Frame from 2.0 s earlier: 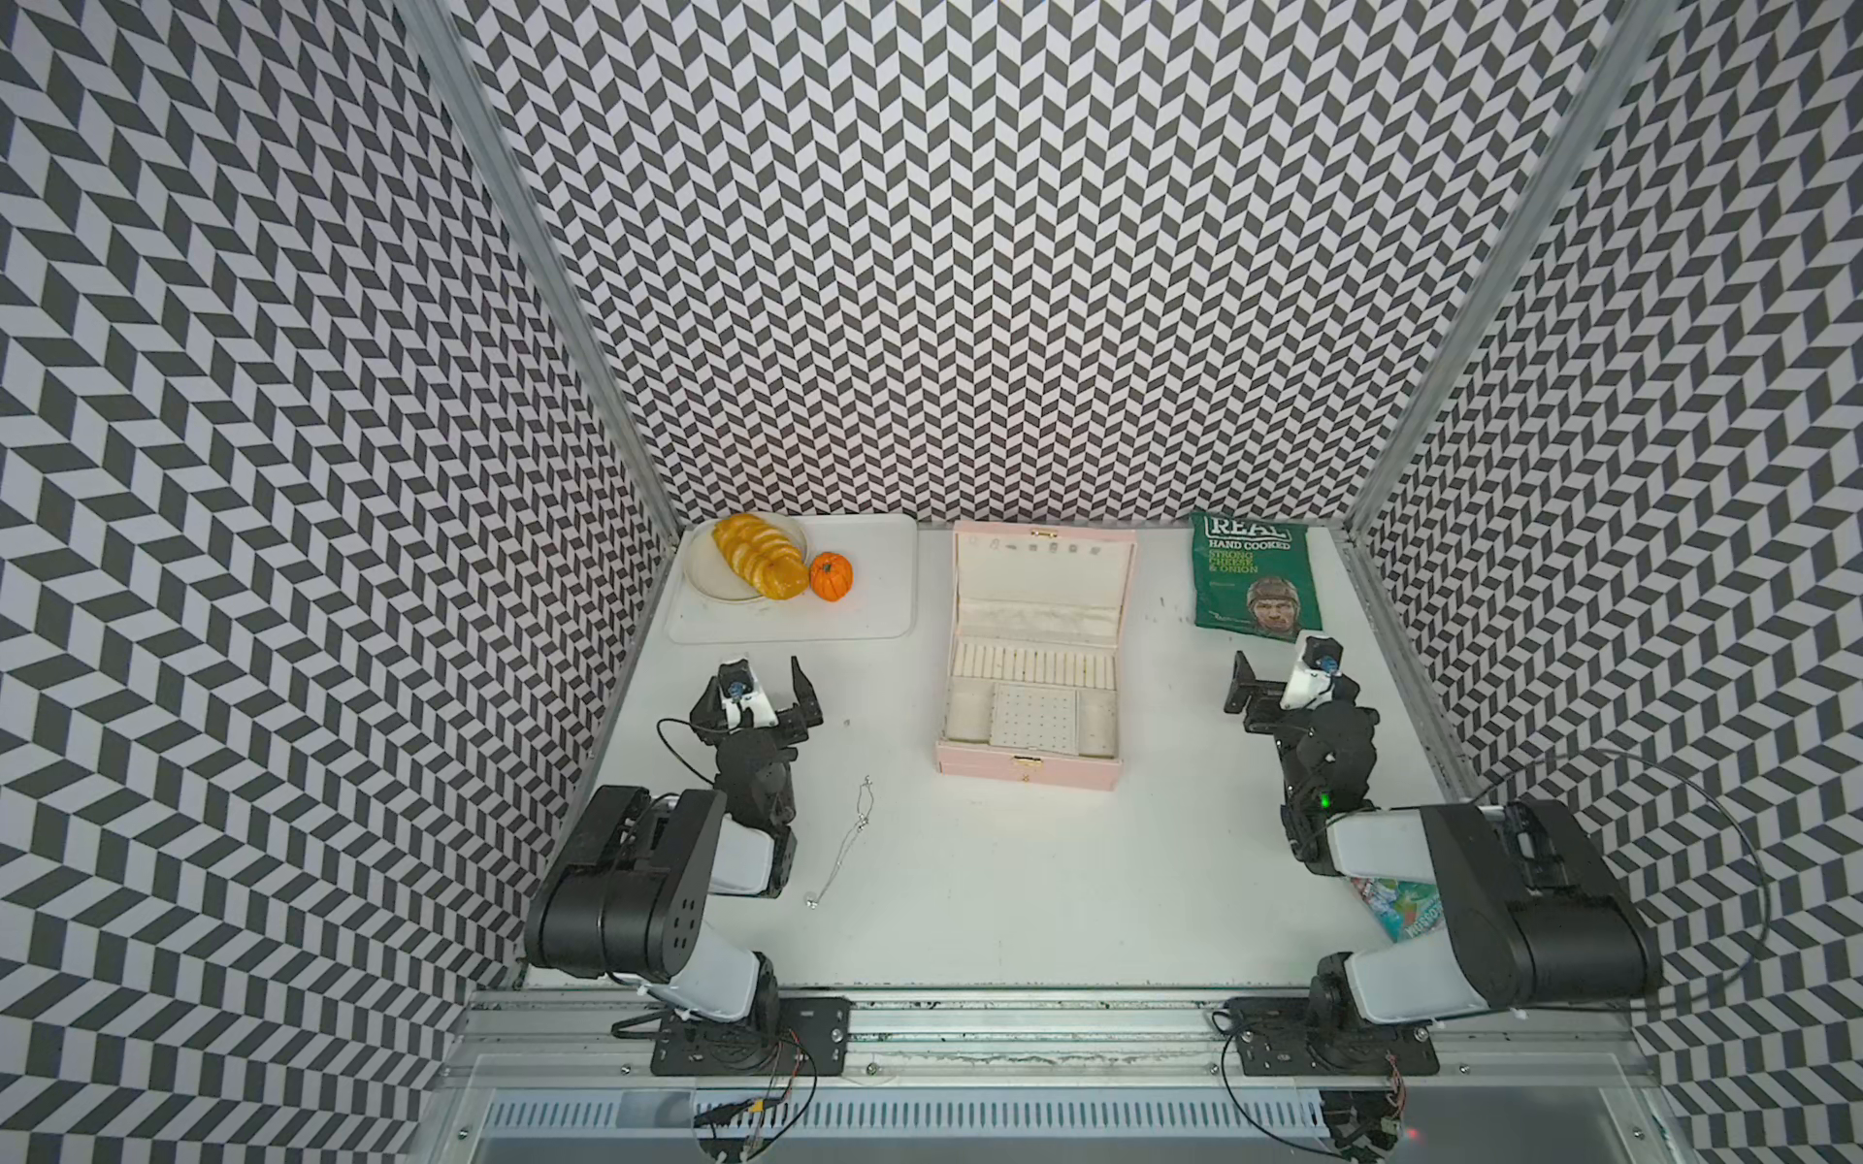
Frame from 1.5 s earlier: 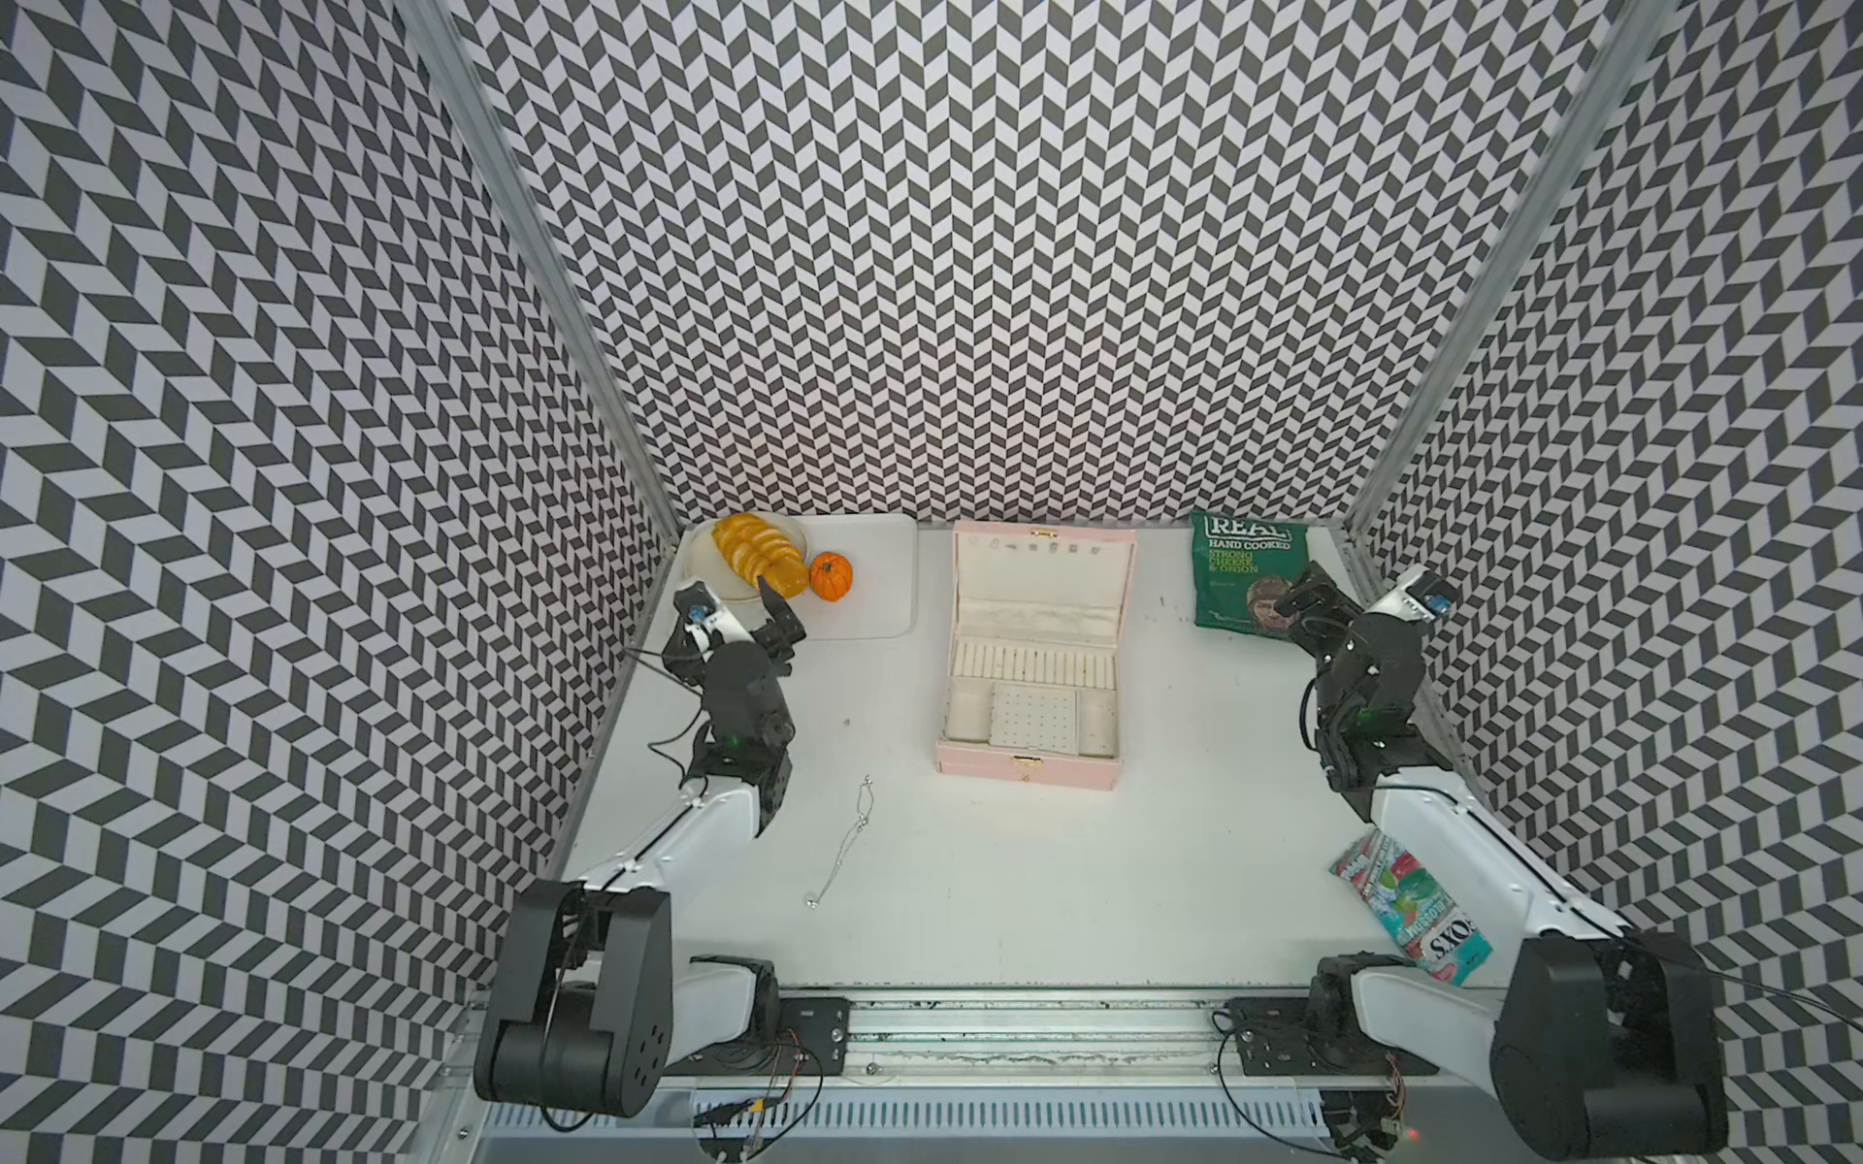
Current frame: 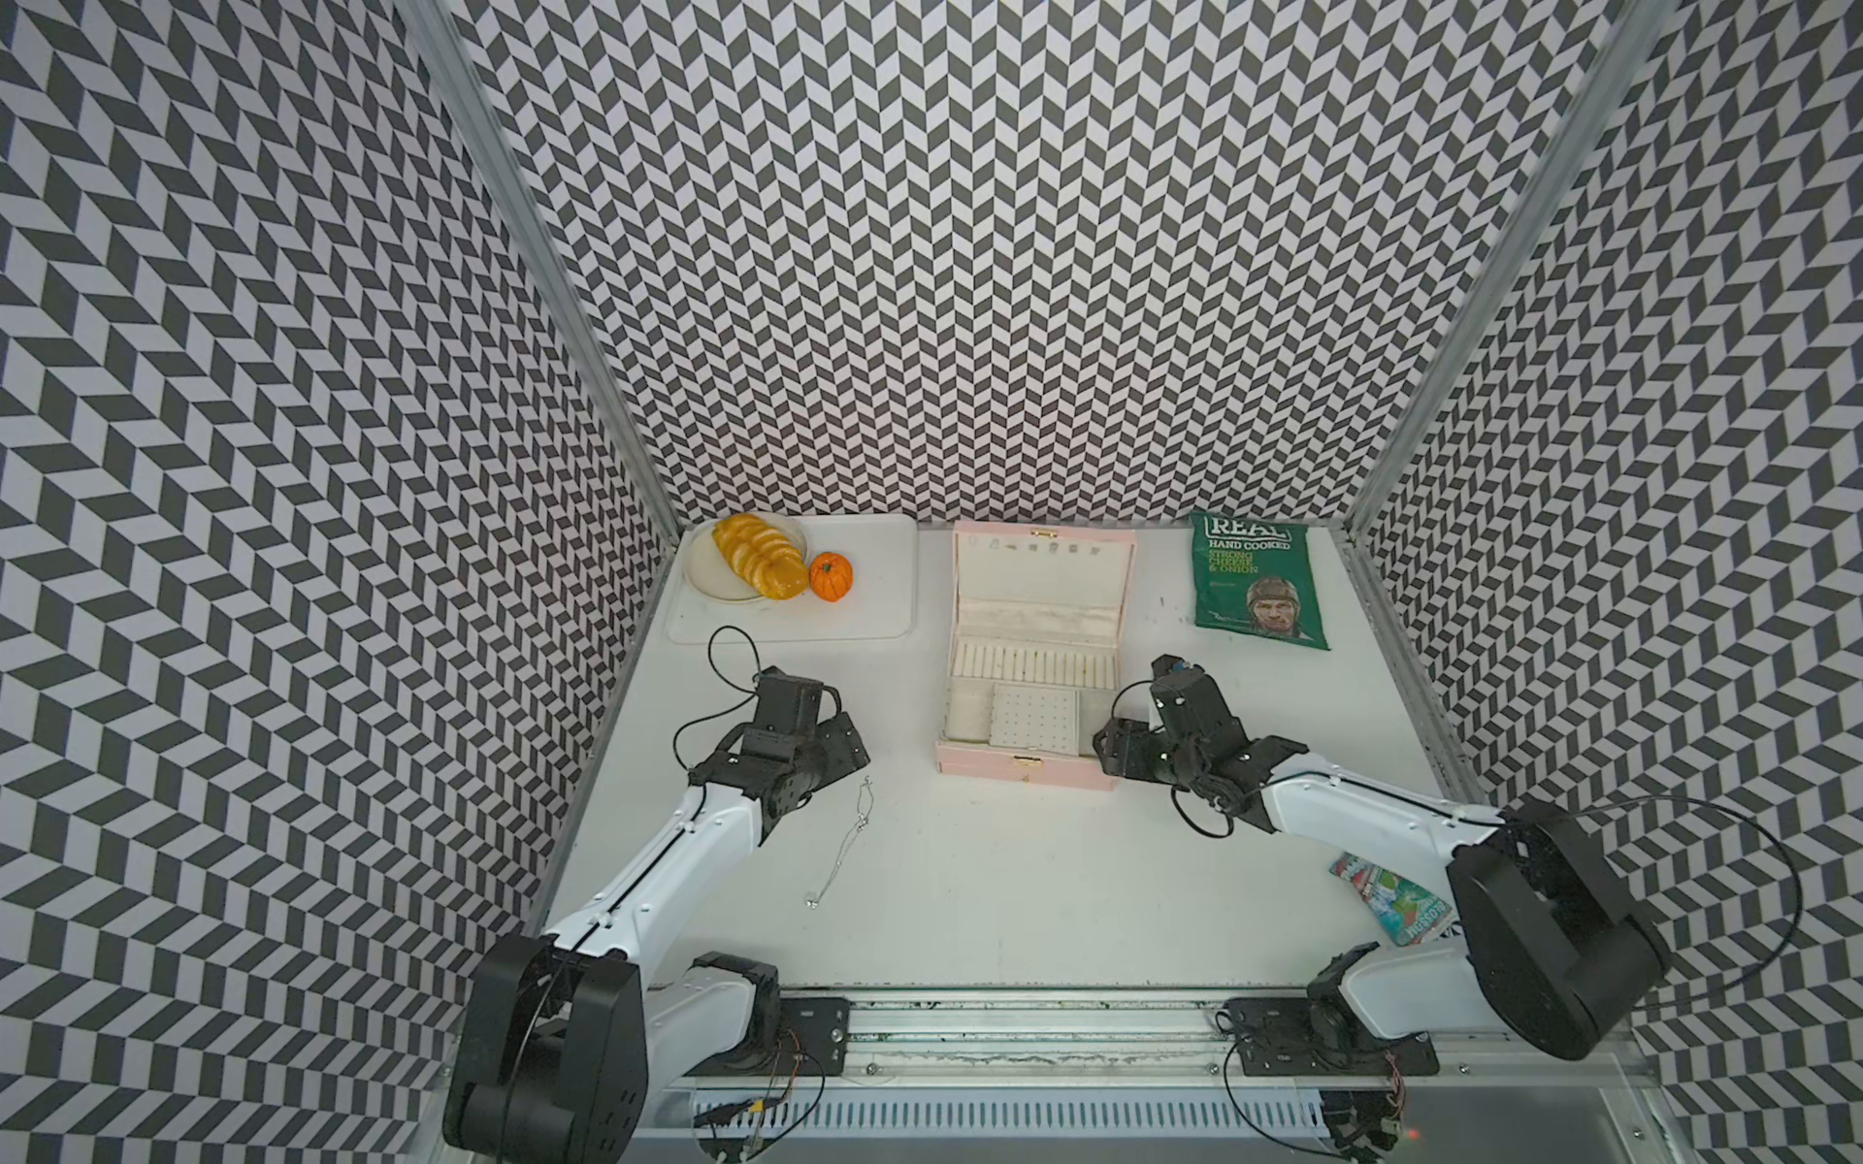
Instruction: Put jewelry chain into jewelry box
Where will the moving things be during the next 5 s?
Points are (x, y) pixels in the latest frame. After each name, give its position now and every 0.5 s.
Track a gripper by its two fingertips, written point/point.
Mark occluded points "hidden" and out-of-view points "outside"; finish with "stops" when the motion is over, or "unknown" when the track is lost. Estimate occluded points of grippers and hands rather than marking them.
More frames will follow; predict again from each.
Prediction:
pink jewelry box: (1033, 658) (1043, 662) (1033, 689) (1018, 717) stops
robot's left gripper: (801, 766)/(856, 739) (808, 772)/(863, 746) (811, 774)/(866, 748) (821, 772)/(873, 748) (876, 763)/(927, 746) (878, 743)/(930, 727) (847, 759)/(898, 748) (847, 811)/(886, 802) (854, 805)/(881, 800) (868, 791)/(878, 790) (866, 788)/(869, 788)
robot's right gripper: (1096, 741)/(1142, 748) (1133, 741)/(1157, 745) (1124, 752)/(1131, 752) (1119, 787)/(1127, 788) (1117, 790)/(1124, 792) (1110, 796)/(1137, 802) (1133, 739)/(1195, 750) stops

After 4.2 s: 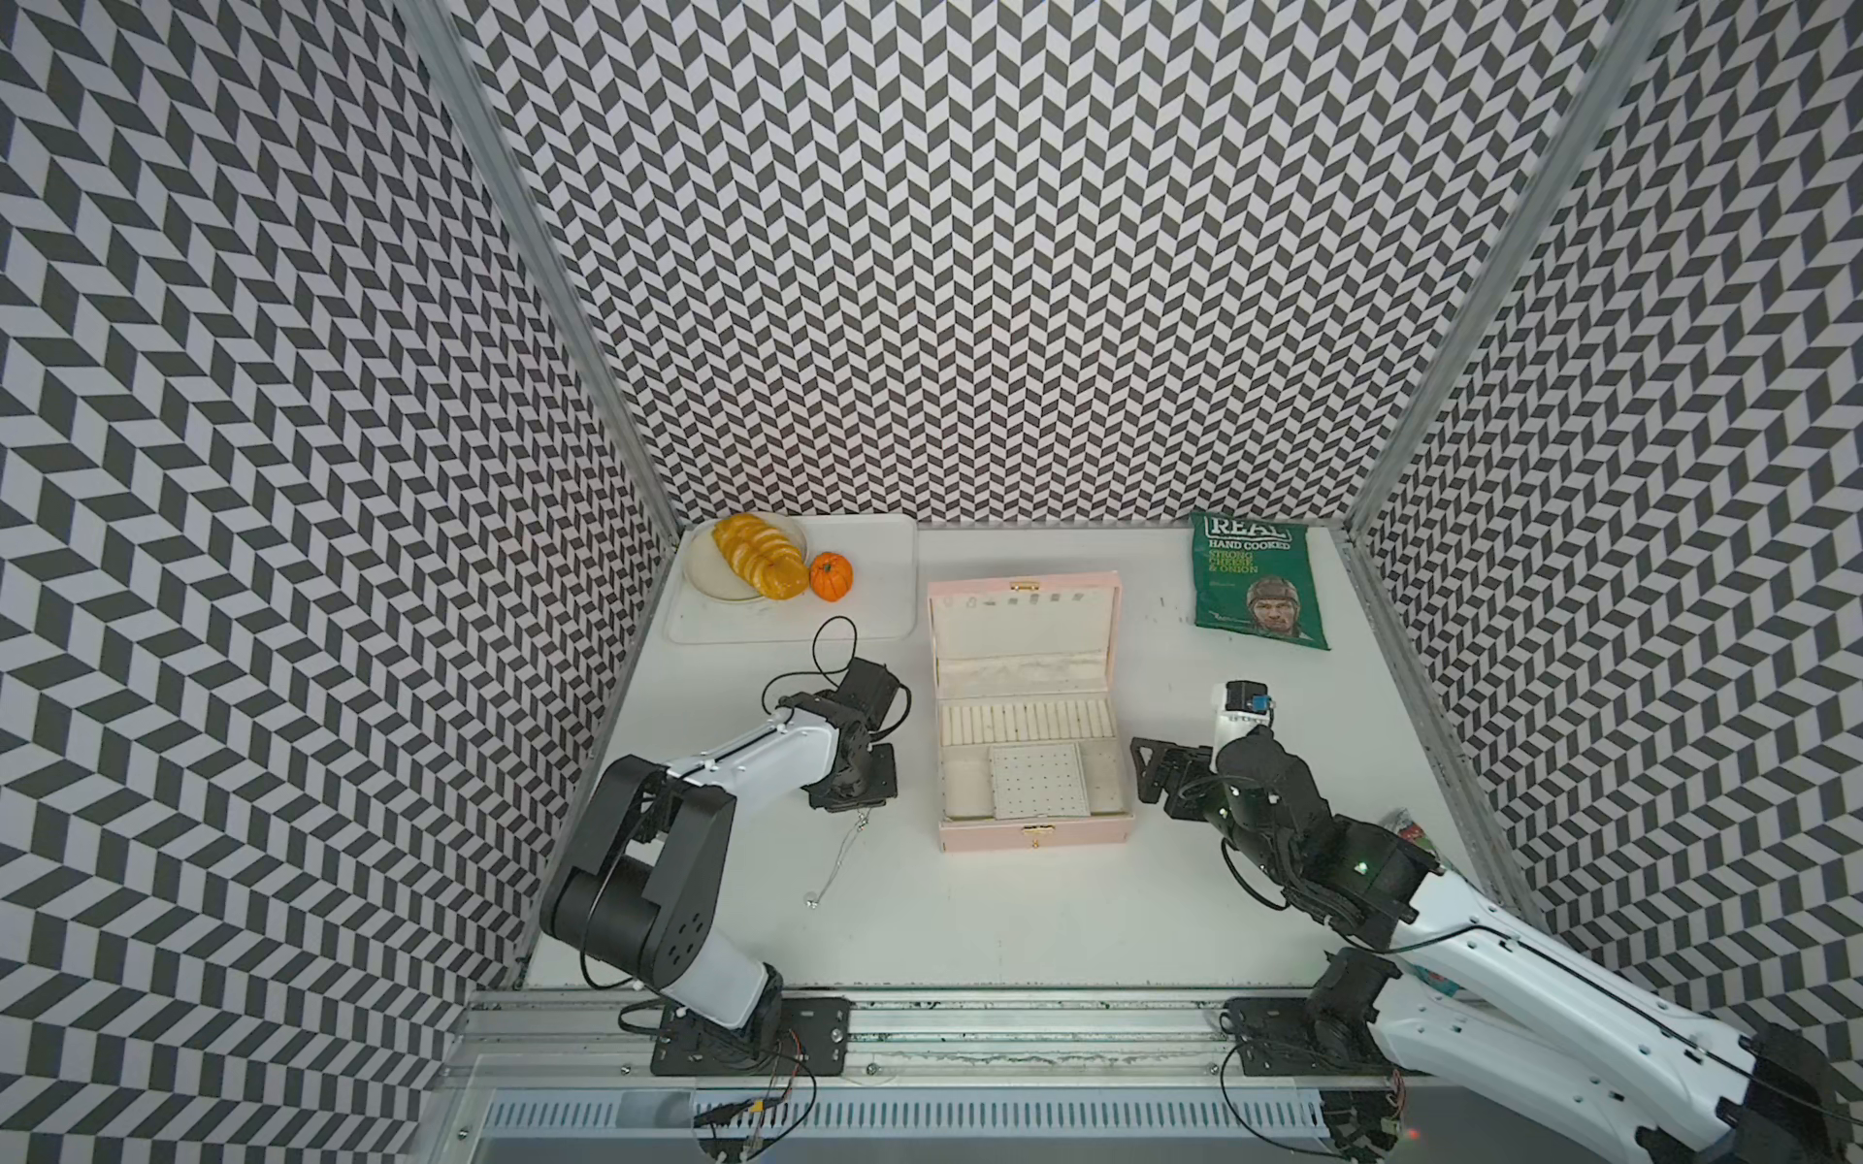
silver jewelry chain: (841, 841) (841, 841) (841, 841) (841, 841) (841, 841) (842, 837) (843, 832) (848, 811) (856, 766) (862, 736) (862, 736)
robot's left gripper: (857, 800)/(876, 797) (873, 787)/(876, 787) (862, 772)/(864, 772) (854, 785)/(873, 783) (869, 785)/(872, 785) (864, 780)/(866, 780) (860, 772)/(863, 772) (859, 704)/(861, 704) (838, 639)/(841, 638) (828, 596)/(831, 595) (805, 723)/(826, 714)
robot's right gripper: (1134, 744)/(1198, 752) (1134, 743)/(1198, 752) (1131, 745)/(1196, 753) (1126, 748)/(1190, 755) (1129, 745)/(1193, 753) (1129, 745)/(1193, 753) (1129, 745)/(1192, 753) (1095, 738)/(1160, 735) (1036, 689)/(1097, 673) (977, 664)/(1028, 635) (1011, 698)/(1067, 669)

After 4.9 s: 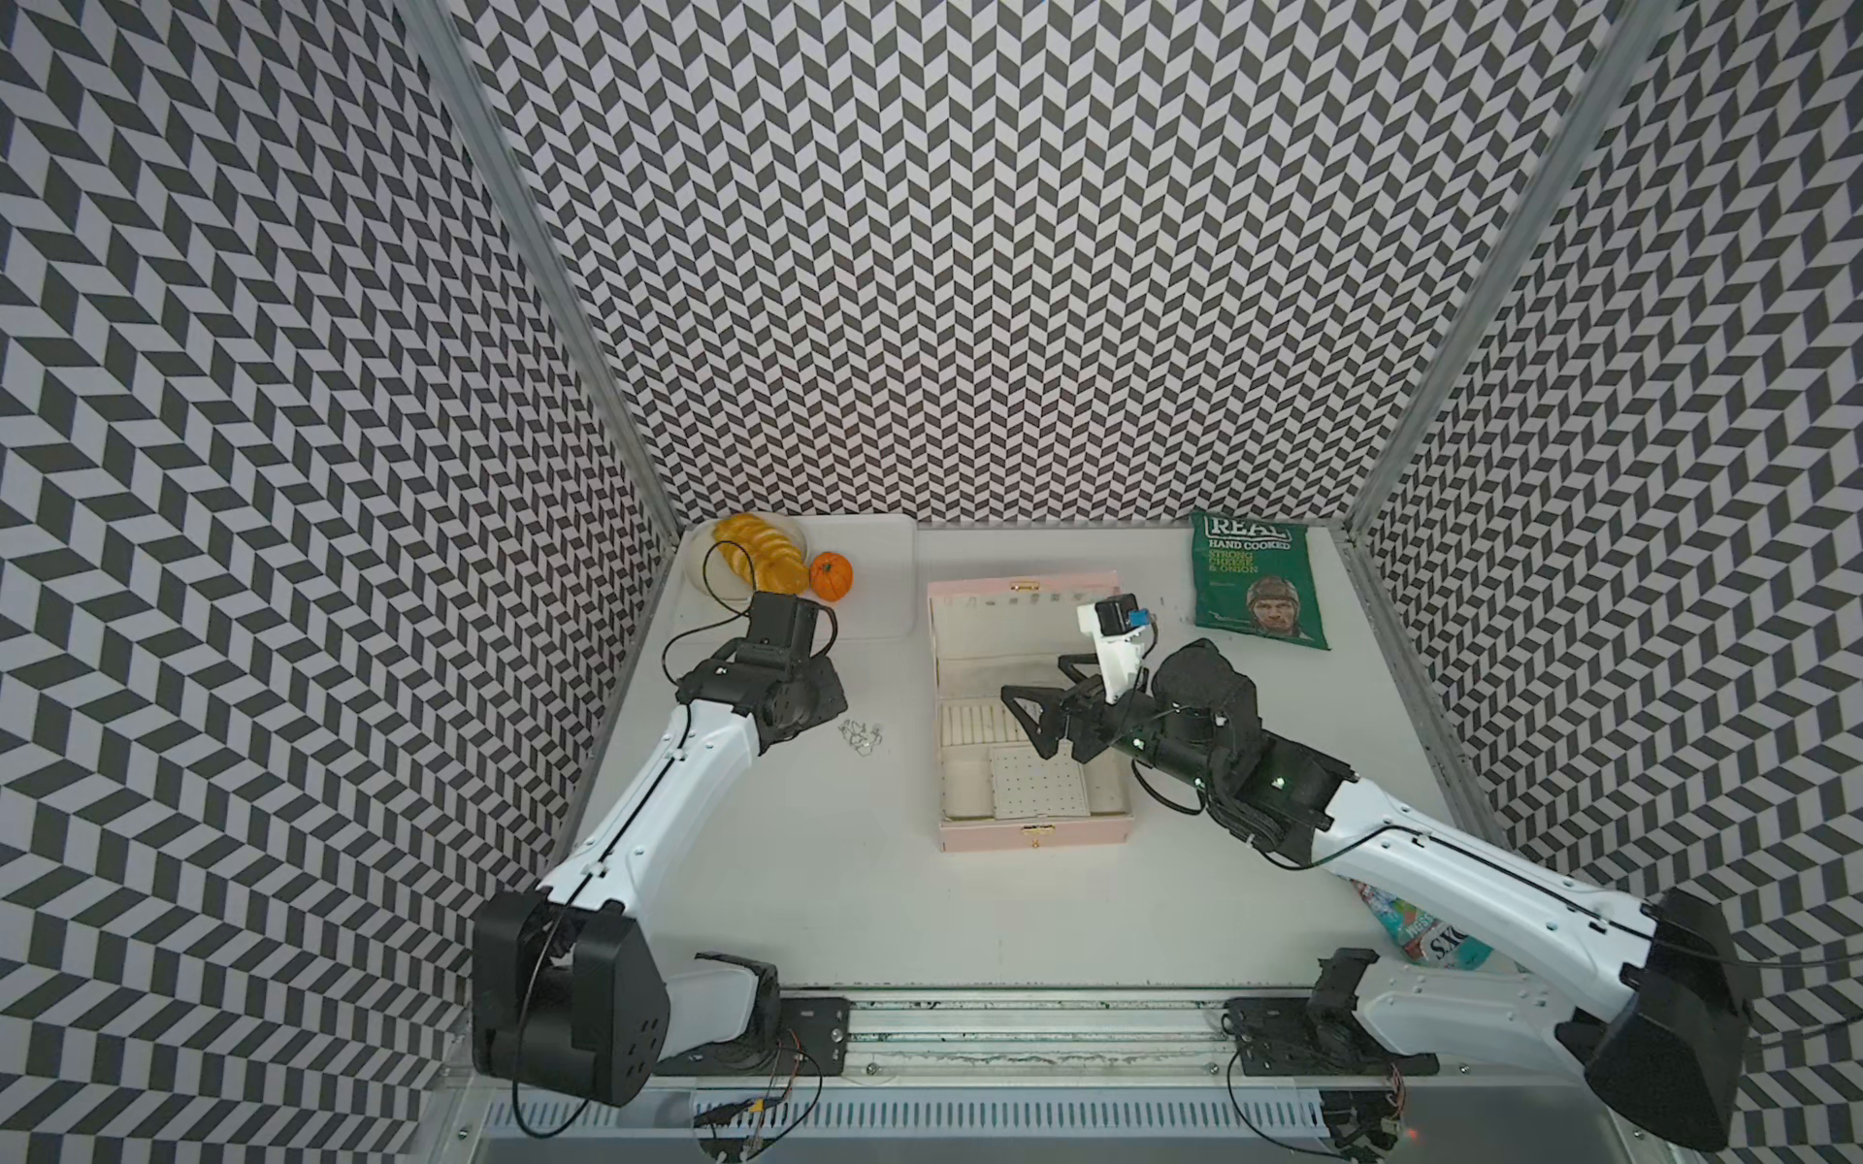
robot's left gripper: (806, 703)/(825, 696) (824, 741)/(844, 733) (827, 729)/(847, 720) (829, 727)/(846, 721) (823, 734)/(833, 731) (824, 745)/(840, 740) (831, 733)/(847, 727) (830, 732)/(843, 728) (818, 739)/(835, 734) (832, 738)/(845, 734) (829, 748)/(832, 747)
robot's right gripper: (1003, 691)/(1058, 663) (1033, 701)/(1092, 676) (1043, 705)/(1104, 683) (1045, 707)/(1107, 686) (1052, 711)/(1114, 691) (1060, 720)/(1122, 701) stops

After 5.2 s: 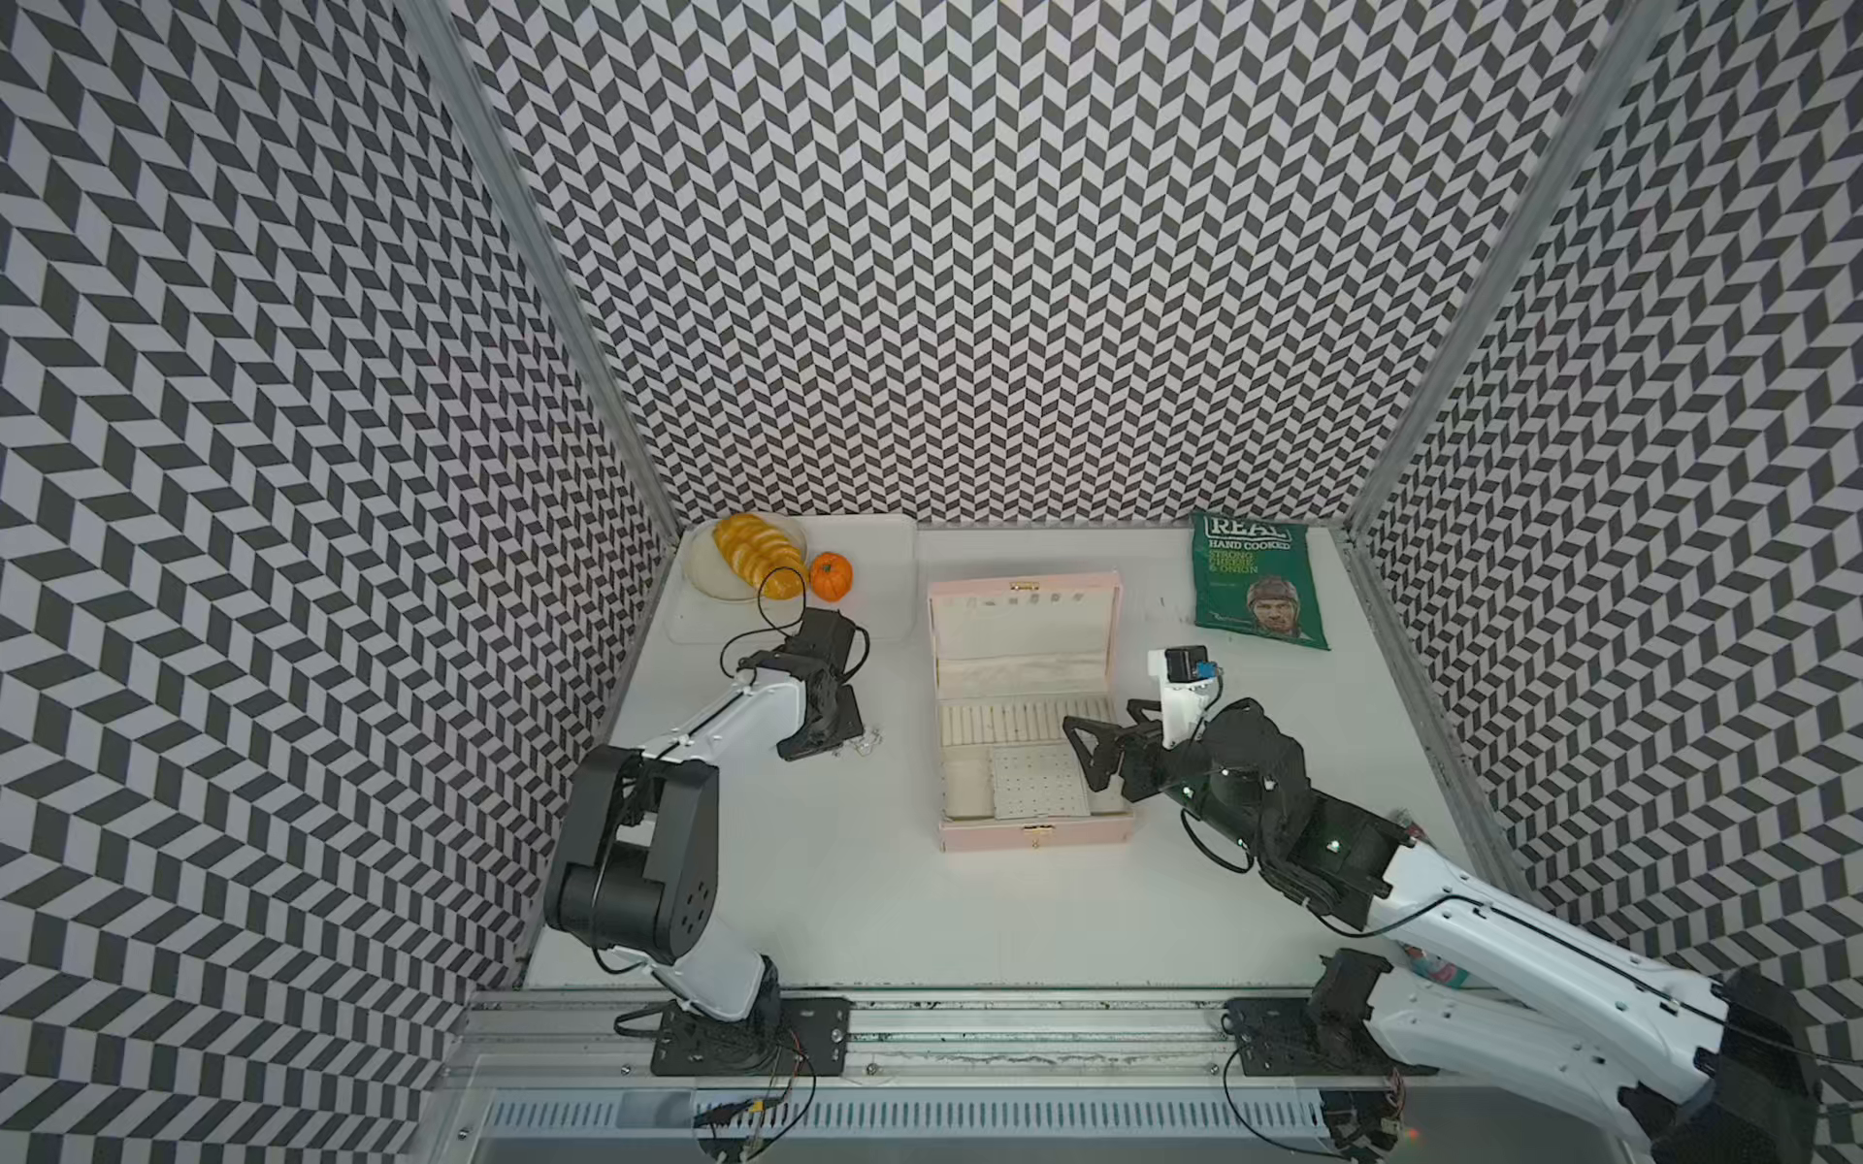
silver jewelry chain: (859, 742) (859, 742) hidden hidden hidden hidden (873, 675) (887, 651) hidden (908, 780) (908, 780)
robot's left gripper: (824, 738)/(827, 737) (822, 733)/(847, 727) (831, 745)/(850, 742) (842, 770)/(846, 768) (872, 813)/(875, 812) (868, 756)/(871, 755) (859, 645)/(862, 645) (868, 561)/(871, 561) (896, 533)/(900, 532) (896, 533)/(899, 533) (855, 614)/(863, 613)
robot's right gripper: (1066, 722)/(1128, 706) (1060, 727)/(1122, 711) (1061, 727)/(1123, 711) (1061, 726)/(1123, 710) (1061, 729)/(1122, 713) (1059, 731)/(1120, 715) (1031, 711)/(1090, 685) (978, 673)/(1023, 631) (925, 652)/(949, 619) (902, 646)/(919, 621) (930, 663)/(952, 639)

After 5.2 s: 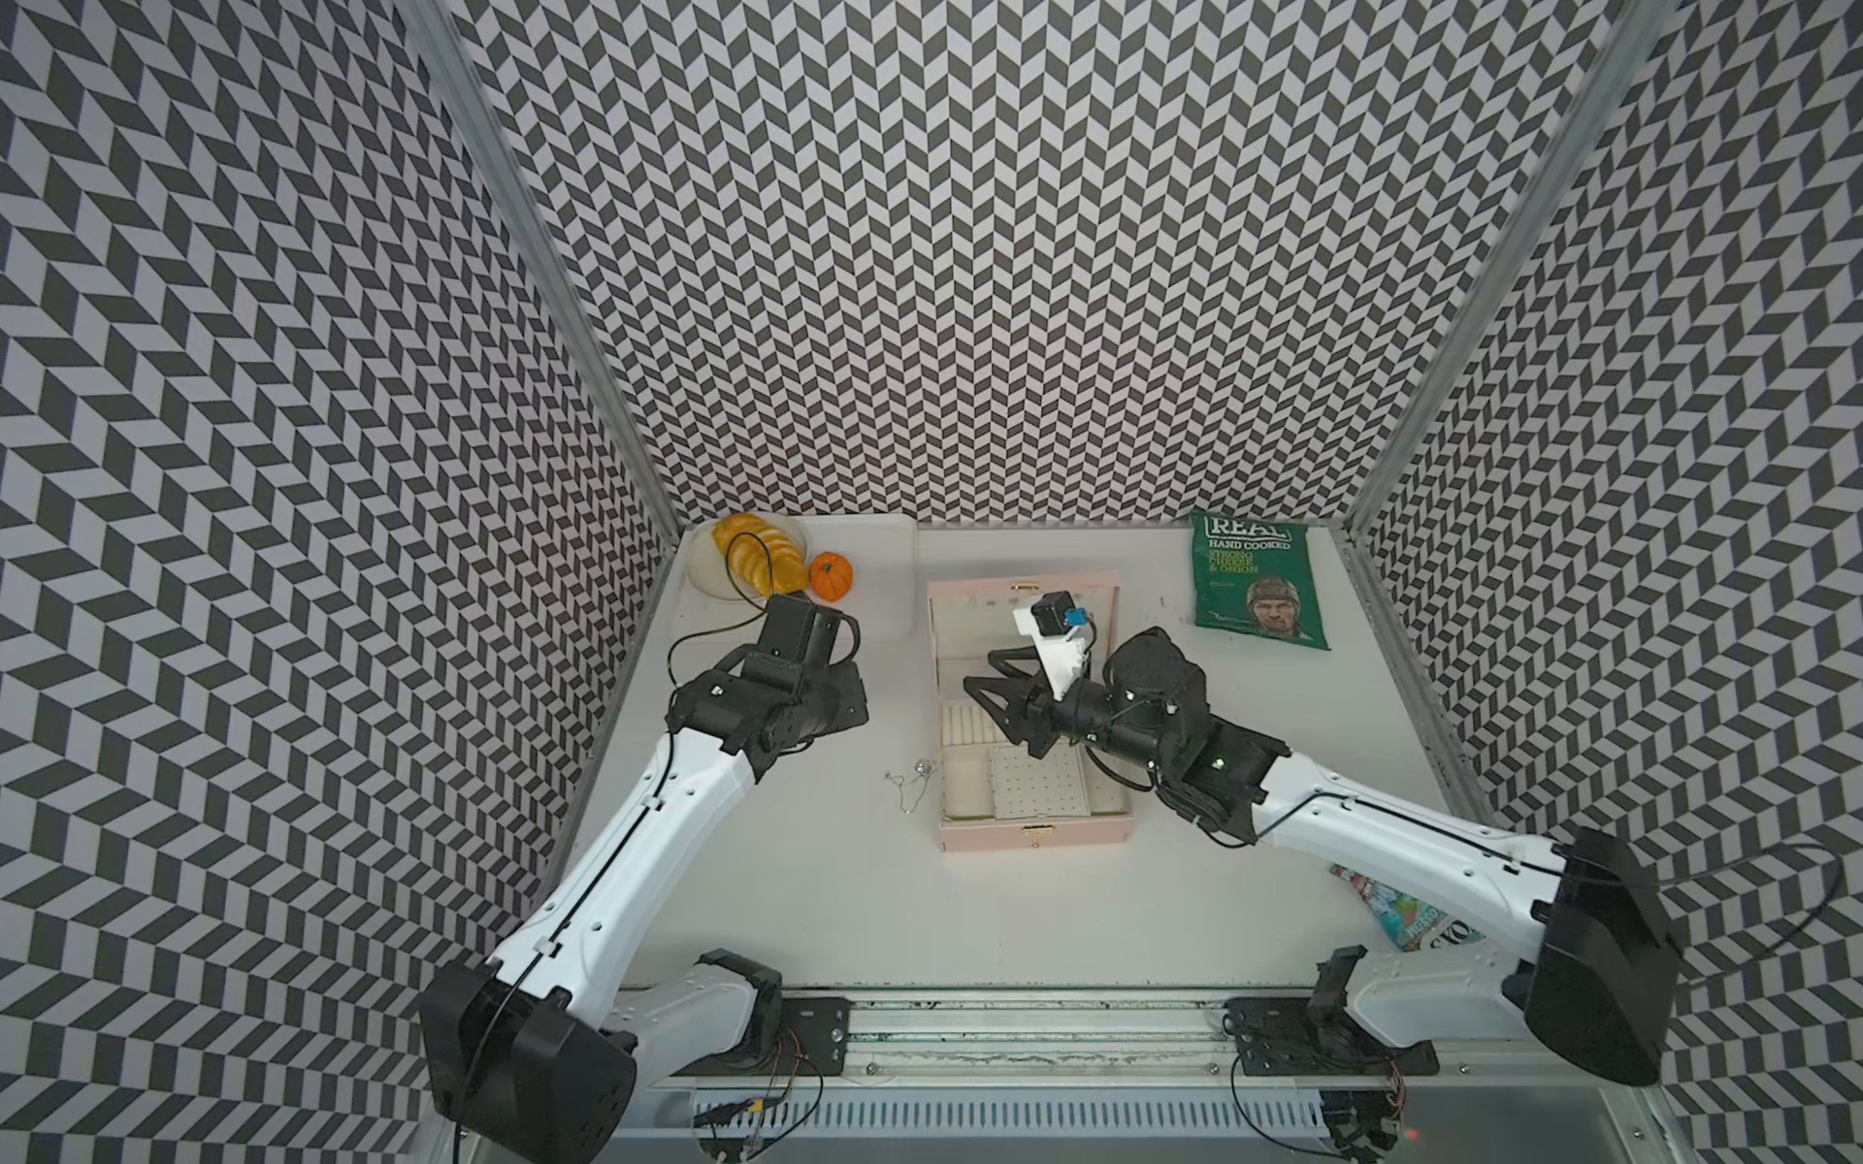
robot's left gripper: (838, 699)/(850, 696) (868, 764)/(889, 757) (881, 779)/(899, 773) (883, 774)/(901, 770) (887, 775)/(890, 774) (881, 735)/(884, 734) (871, 788)/(893, 780) (872, 789)/(892, 781) (879, 780)/(881, 779) (864, 747)/(867, 746) (860, 748)/(873, 743)
robot's right gripper: (965, 682)/(989, 658) (1017, 710)/(1045, 688) (1043, 721)/(1072, 699) (1045, 723)/(1076, 701) (1046, 722)/(1077, 700) (1037, 726)/(1068, 705) (1032, 728)/(1066, 702) (1044, 722)/(1080, 698) (1046, 720)/(1083, 696) (1040, 723)/(1077, 699) (1027, 722)/(1063, 697)

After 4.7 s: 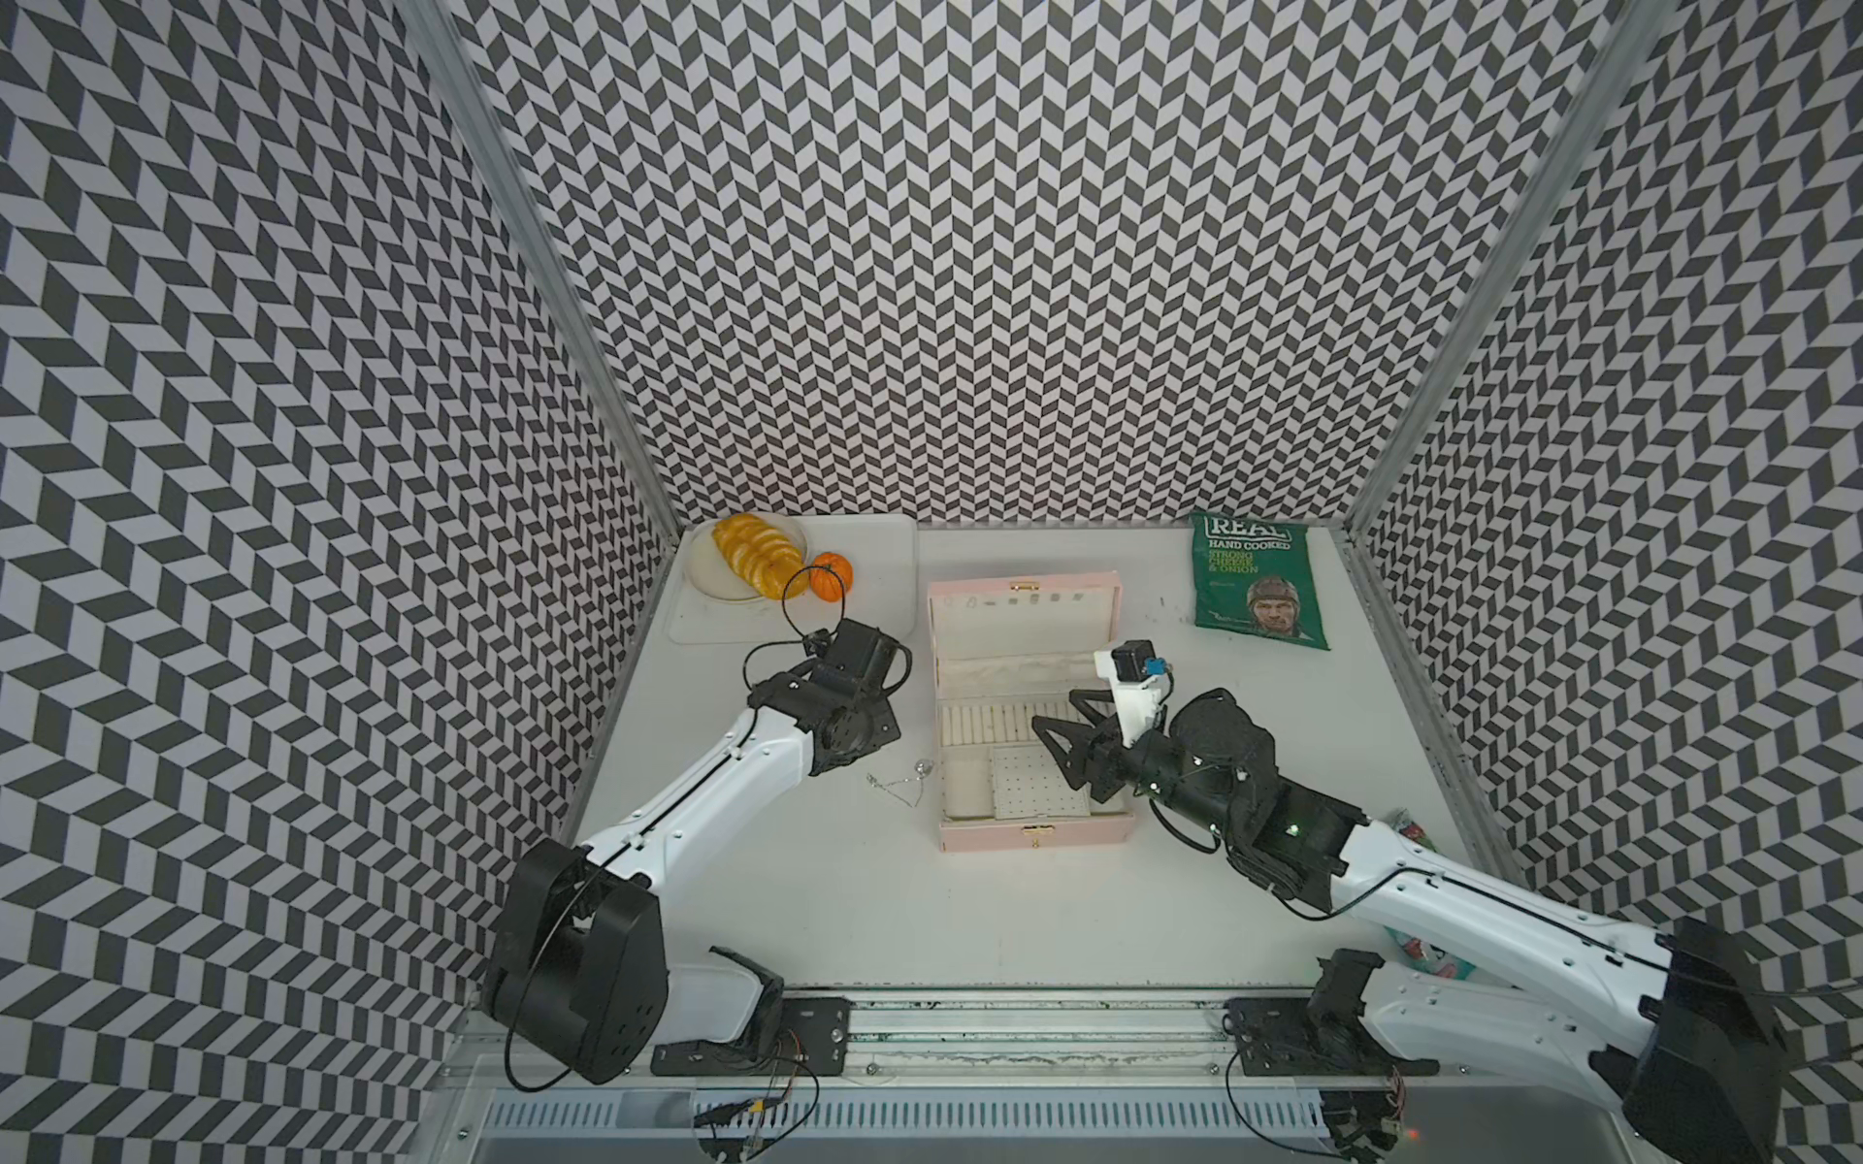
silver jewelry chain: (905, 780) (905, 780) (905, 780) (905, 780) (901, 768) (888, 730) (885, 707) (878, 693) (866, 691) stops
robot's left gripper: (861, 732)/(863, 731) (853, 779)/(874, 771) (856, 780)/(875, 773) (864, 778)/(866, 777) (851, 751)/(854, 750) (852, 656)/(855, 655) (852, 622)/(855, 621) (853, 601)/(856, 600) stops
robot's right gripper: (1033, 723)/(1068, 698) (1028, 721)/(1065, 695) (1034, 715)/(1072, 689) (1034, 717)/(1073, 691) (1031, 719)/(1069, 693) (983, 694)/(1017, 664) (923, 693)/(952, 661) (884, 692)/(906, 664) (867, 695)/(885, 670) (860, 694)/(874, 675) (858, 695)/(869, 681)

